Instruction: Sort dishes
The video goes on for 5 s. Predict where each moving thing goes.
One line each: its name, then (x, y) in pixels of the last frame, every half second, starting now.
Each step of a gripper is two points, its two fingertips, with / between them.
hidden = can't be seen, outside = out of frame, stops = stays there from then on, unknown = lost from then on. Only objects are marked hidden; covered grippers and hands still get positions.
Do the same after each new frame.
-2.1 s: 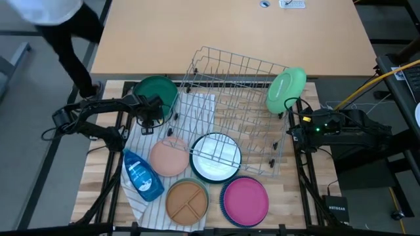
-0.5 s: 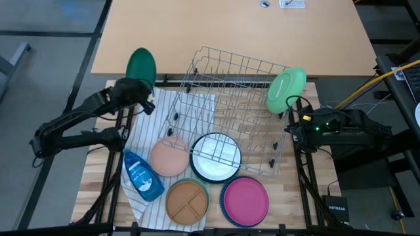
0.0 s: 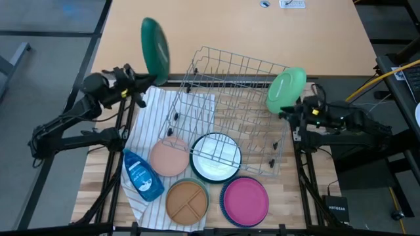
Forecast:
dark green plate: (156, 51) (190, 62) (200, 66) (207, 71) (213, 77) (220, 81) (229, 81) (242, 73) (255, 58) (257, 58) (259, 70)
robot's left gripper: (157, 75)/(157, 75) (178, 94)/(178, 94) (182, 105)/(182, 105) (186, 116)/(186, 116) (189, 120)/(189, 120) (196, 123)/(196, 123) (203, 120)/(203, 120) (211, 105)/(209, 109) (229, 95)/(229, 102) (227, 106)/(228, 113) (225, 109)/(225, 116)
robot's right gripper: (278, 113)/(280, 108) (270, 106)/(271, 101) (268, 95)/(267, 89) (261, 96)/(259, 89) (259, 101)/(256, 93) (259, 107)/(255, 99) (261, 107)/(258, 102) (273, 102)/(272, 101) (268, 80)/(268, 79) (252, 77)/(252, 77) (256, 80)/(256, 80)

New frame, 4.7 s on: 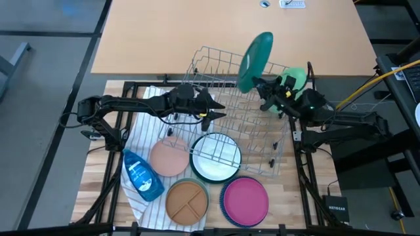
dark green plate: (255, 62) (262, 72) (270, 71) (277, 78) (272, 83) stops
light green plate: (286, 90) (286, 90) (286, 90) (286, 90) (286, 90) (286, 90) (286, 90) (287, 90) (290, 87) (293, 86) (294, 86)
robot's right gripper: (254, 77)/(254, 77) (255, 82)/(255, 82) (270, 77)/(270, 77) (275, 88)/(275, 88) (270, 92)/(270, 92) (269, 93)/(269, 93) (266, 97)/(266, 97) (265, 97)/(265, 97) (266, 95)/(266, 95) stops

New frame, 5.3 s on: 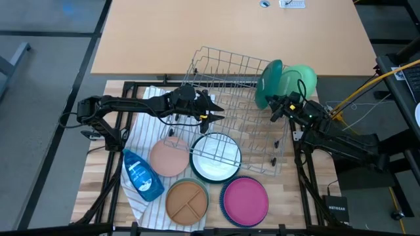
robot's right gripper: (265, 97)/(267, 94) (265, 97)/(267, 94) (265, 98)/(267, 96) (264, 98)/(266, 96) (263, 100)/(265, 97) (266, 95)/(268, 92) (268, 91)/(270, 91) (267, 92)/(268, 93) (265, 97)/(265, 101) (264, 99)/(263, 104) (262, 102)/(263, 105)

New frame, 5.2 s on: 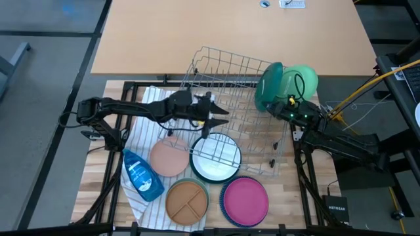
robot's left gripper: (229, 113)/(229, 120) (238, 119)/(238, 126) (238, 118)/(238, 126) (238, 118)/(238, 126) (238, 119)/(238, 126) (238, 119)/(238, 126) (238, 119)/(238, 126) (238, 119)/(238, 126) (238, 119)/(238, 126) (232, 116)/(231, 125) (201, 126)/(200, 134)
robot's right gripper: (262, 102)/(263, 104) (265, 97)/(266, 100) (268, 95)/(268, 99) (270, 93)/(269, 98) (270, 97)/(269, 102) (270, 101)/(271, 108) (268, 105)/(268, 112) (264, 110)/(266, 116) (269, 104)/(269, 107) stops

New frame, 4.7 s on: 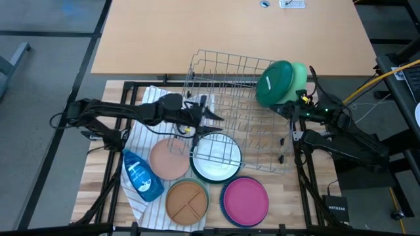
pale pink plate: (169, 159) (169, 159) (169, 159) (169, 159) (169, 159) (169, 158) (163, 152) (155, 144) (156, 138) (156, 132) (159, 106)
robot's left gripper: (223, 120)/(222, 129) (185, 130)/(184, 136) (156, 133)/(160, 138) (150, 139)/(155, 143) (152, 143)/(157, 146) (155, 145)/(155, 145) (146, 141)/(146, 141) (140, 131)/(140, 131) (143, 124)/(143, 124) (144, 117)/(144, 117) (140, 98)/(140, 98)
robot's right gripper: (269, 107)/(269, 105) (269, 105)/(269, 105) (266, 112)/(265, 109) (259, 114)/(259, 111) stops

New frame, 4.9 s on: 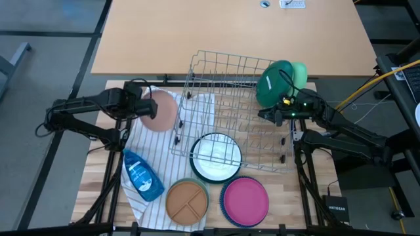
pale pink plate: (158, 111) (161, 87) (179, 87) (190, 107) (195, 125) (193, 140) (194, 146) (195, 147) (199, 144) (205, 139) (218, 125)
robot's left gripper: (141, 102)/(141, 102) (140, 85)/(140, 85) (158, 81)/(158, 81) (179, 96)/(179, 96) (175, 117)/(175, 117) (176, 133)/(176, 133) (177, 137)/(177, 137) (179, 137)/(179, 137) (182, 130)/(184, 131) (186, 113)/(189, 117) (186, 104)/(189, 109)
robot's right gripper: (258, 114)/(259, 112) (256, 108)/(258, 106) (247, 110)/(247, 102) (247, 111)/(247, 100) (240, 132)/(238, 124) (226, 144)/(223, 136) (219, 154)/(213, 147) (215, 153)/(214, 152) (216, 154)/(216, 153) (221, 153)/(221, 152) (226, 141)/(226, 140)

